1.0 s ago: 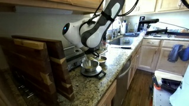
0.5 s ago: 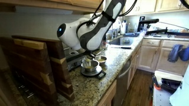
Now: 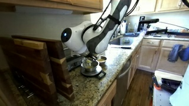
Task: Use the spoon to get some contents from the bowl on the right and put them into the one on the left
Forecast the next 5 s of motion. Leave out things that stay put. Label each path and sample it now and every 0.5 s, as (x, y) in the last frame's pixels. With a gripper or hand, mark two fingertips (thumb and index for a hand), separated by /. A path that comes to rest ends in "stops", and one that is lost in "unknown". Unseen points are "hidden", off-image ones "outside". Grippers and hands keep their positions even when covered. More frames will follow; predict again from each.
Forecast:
hand on the left: outside outside outside (181, 17)/(184, 19) (175, 17)/(178, 19) (173, 16)/(176, 19) (164, 20)/(167, 21) (155, 23)/(159, 24) (154, 24)/(158, 25) (155, 25)/(159, 26) (160, 27)/(163, 28)
hand on the right: outside outside outside (184, 14)/(181, 18) (179, 14)/(176, 18) (177, 13)/(173, 17) (169, 15)/(165, 19) (162, 17)/(158, 21) (160, 19)/(156, 23) (162, 21)/(157, 26) (172, 27)/(169, 30)
gripper: (94, 58)/(94, 58) (94, 56)/(94, 56) (95, 55)/(95, 55) (95, 55)/(95, 55) (93, 56)/(93, 56) (91, 56)/(92, 56) (91, 55)/(91, 56) (90, 54)/(91, 54) stops

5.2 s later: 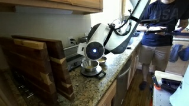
metal spoon: hidden hidden (99, 50) (105, 49) (110, 48) (111, 49) (110, 51) (110, 54) (109, 56) stops
hand on the right: (175, 29)/(173, 32) outside outside (178, 49)/(180, 52) outside outside outside outside outside outside outside
gripper: (91, 53)/(91, 53) (93, 52)/(93, 53) (96, 52)/(97, 52) (103, 49)/(104, 49) (109, 47)/(109, 48) (110, 49)/(110, 50) (109, 51)/(109, 51) (108, 53)/(108, 53) (108, 55)/(108, 55) (108, 54)/(108, 56) (108, 50)/(107, 54)

